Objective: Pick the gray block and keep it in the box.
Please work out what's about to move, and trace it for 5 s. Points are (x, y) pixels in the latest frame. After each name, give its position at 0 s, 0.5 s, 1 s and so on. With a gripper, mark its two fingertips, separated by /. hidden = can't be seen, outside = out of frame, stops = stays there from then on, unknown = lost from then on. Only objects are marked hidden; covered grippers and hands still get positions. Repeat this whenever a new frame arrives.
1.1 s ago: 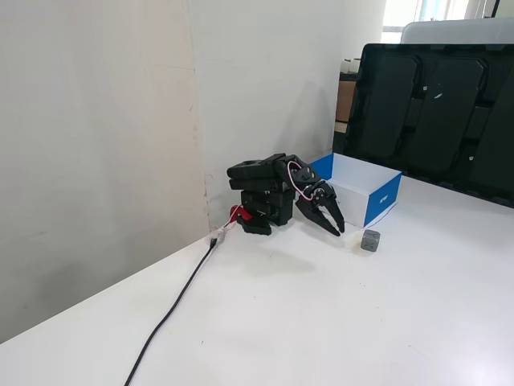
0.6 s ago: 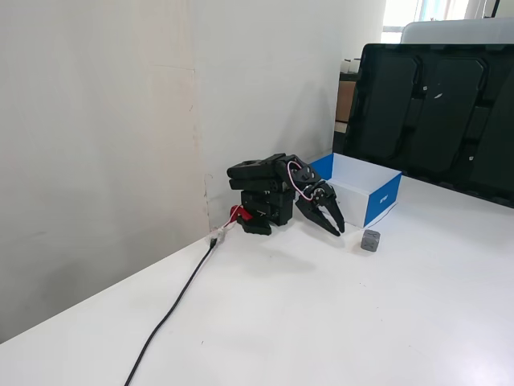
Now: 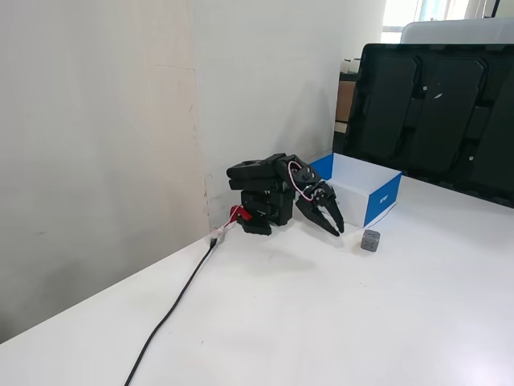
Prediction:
gray block: (370, 240) (370, 240) (370, 240) (364, 230) (351, 181) hidden hidden hidden hidden hidden hidden
black gripper: (338, 236)/(342, 232) (354, 220)/(364, 218) (356, 231)/(386, 229) (357, 230)/(375, 231) (346, 184)/(360, 179) (341, 179)/(352, 172) (340, 203)/(349, 197) (340, 226)/(346, 222) (339, 235)/(343, 232) stops

